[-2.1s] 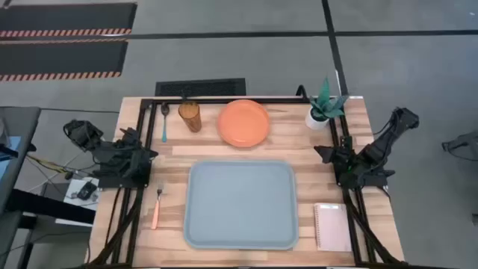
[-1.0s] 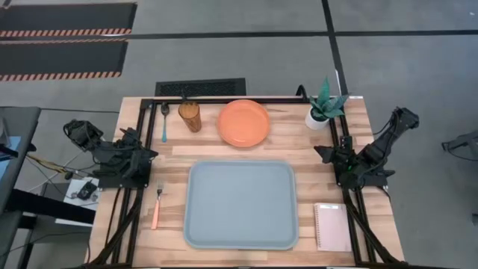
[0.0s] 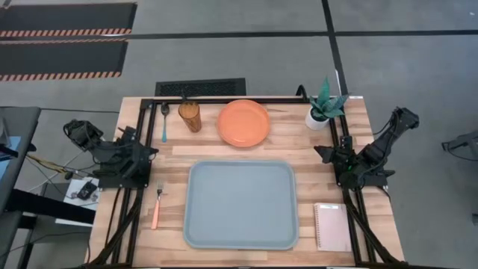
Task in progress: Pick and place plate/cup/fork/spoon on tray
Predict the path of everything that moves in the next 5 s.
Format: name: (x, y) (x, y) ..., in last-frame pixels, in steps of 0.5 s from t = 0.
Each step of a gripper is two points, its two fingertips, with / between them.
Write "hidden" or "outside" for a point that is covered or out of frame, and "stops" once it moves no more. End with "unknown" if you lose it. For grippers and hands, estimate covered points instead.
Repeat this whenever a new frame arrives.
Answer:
robot's left gripper: (159, 150)/(159, 151) (159, 142)/(159, 142) (169, 132)/(170, 133) (180, 144)/(180, 153) (165, 126)/(164, 133) (170, 121)/(174, 124) (182, 115)/(188, 121) (179, 103)/(189, 107) (178, 103)/(189, 108) (180, 107)/(184, 109) (180, 109)/(180, 109)
robot's right gripper: (314, 146)/(319, 146) (313, 149)/(318, 145) (311, 145)/(314, 145) (311, 148)/(314, 147) (326, 123)/(326, 117) (342, 107)/(343, 99) (333, 120)/(335, 108) (331, 119)/(334, 108) stops

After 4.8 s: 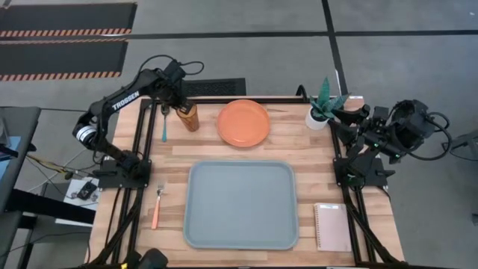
amber glass cup: (188, 116) (192, 127) (196, 146) (198, 164) stops
robot's left gripper: (179, 106)/(179, 106) (180, 113)/(180, 113) (187, 141)/(187, 141) (191, 155)/(191, 155) (192, 157)/(192, 157) (192, 157)/(193, 157) (191, 151)/(199, 160) (188, 136)/(198, 144) (184, 129)/(194, 136) (183, 126)/(193, 132) (182, 123)/(193, 129)
robot's right gripper: (329, 121)/(332, 110) (328, 122)/(332, 111) (328, 122)/(332, 111) (328, 123)/(331, 112) (328, 123)/(331, 112) (328, 123)/(331, 112) (326, 120)/(331, 111) (284, 123)/(290, 118) (268, 124)/(279, 125) (259, 134)/(269, 137) (260, 136)/(261, 136)

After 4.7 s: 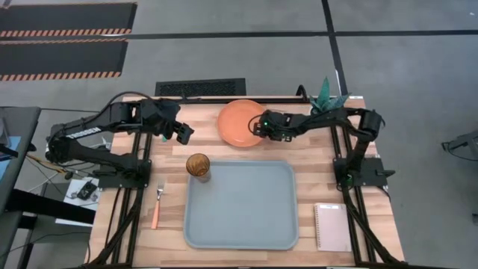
orange plate: (243, 123) (242, 111) (240, 99) (245, 91) (240, 97) (239, 103) (237, 108) (220, 155) (196, 216) (189, 226) (198, 222)
robot's left gripper: (182, 125)/(193, 131) (182, 122)/(193, 128) (187, 119)/(198, 124) (197, 106)/(206, 107) (210, 101)/(217, 104) (212, 104)/(217, 106) (210, 107)/(210, 107) (196, 147)/(196, 147) (165, 204)/(165, 204) (161, 216)/(161, 216) (172, 218)/(172, 218)
robot's right gripper: (259, 135)/(267, 138) (258, 133)/(259, 133) (261, 109)/(261, 109) (273, 89)/(273, 89) (267, 98)/(267, 98) (267, 102)/(267, 102) (266, 105)/(269, 104) (289, 107)/(294, 102) (297, 114)/(301, 110) (289, 116)/(294, 113) (289, 114)/(294, 111)

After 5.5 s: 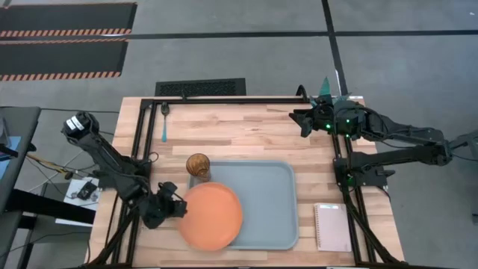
fork with orange handle: hidden (158, 206) (158, 206) (158, 206) (158, 206) (158, 206) (158, 206) (158, 206) (161, 208) (163, 209) (178, 205)
robot's left gripper: (186, 212)/(186, 212) (189, 208)/(189, 208) (190, 209)/(191, 209) (191, 208)/(192, 208) (188, 205)/(194, 205) (184, 205)/(195, 206) (168, 202)/(180, 204) (152, 209)/(163, 211) (156, 210)/(160, 212) (158, 210)/(160, 211) (171, 226)/(173, 227)

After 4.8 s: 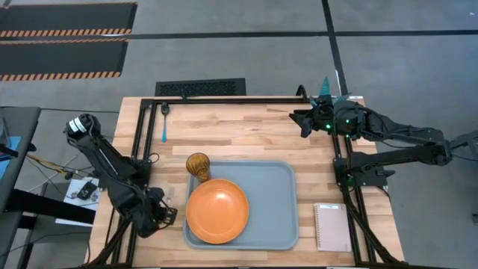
fork with orange handle: (165, 209) (197, 199) (229, 188) (250, 183) (256, 185) (260, 188) (261, 196) (262, 203) (261, 205) (260, 207) (260, 209)
robot's left gripper: (163, 220)/(165, 220) (182, 234)/(183, 234) (228, 206)/(230, 206) (253, 184)/(255, 184) (261, 186)/(263, 186) (260, 195)/(262, 195) (266, 205)/(268, 205) (260, 208)/(262, 209) (259, 214)/(261, 214) stops
robot's right gripper: (289, 115)/(294, 111) (289, 115)/(294, 112) (290, 117)/(295, 113) (294, 116)/(299, 112) (310, 113)/(314, 110) (311, 119)/(315, 116) stops

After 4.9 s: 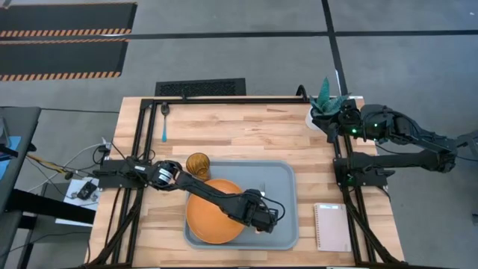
spoon with blue handle: (164, 121) (164, 121) (164, 121) (164, 121) (164, 121) (164, 121) (164, 121) (164, 121) (168, 120) (170, 123) (180, 115)
robot's left gripper: (259, 213)/(261, 214) (258, 213)/(263, 214) (260, 209)/(268, 211) (207, 139)/(220, 143) (171, 116)/(182, 116) (162, 122)/(172, 121) (159, 124)/(167, 121) (161, 127)/(169, 124) (167, 127)/(167, 127) (171, 127)/(171, 127) (182, 117)/(182, 117)
robot's right gripper: (311, 121)/(315, 117) (311, 121)/(315, 117) (311, 120)/(315, 116) (311, 120)/(315, 116) (312, 117)/(316, 114) (313, 113)/(318, 110) stops

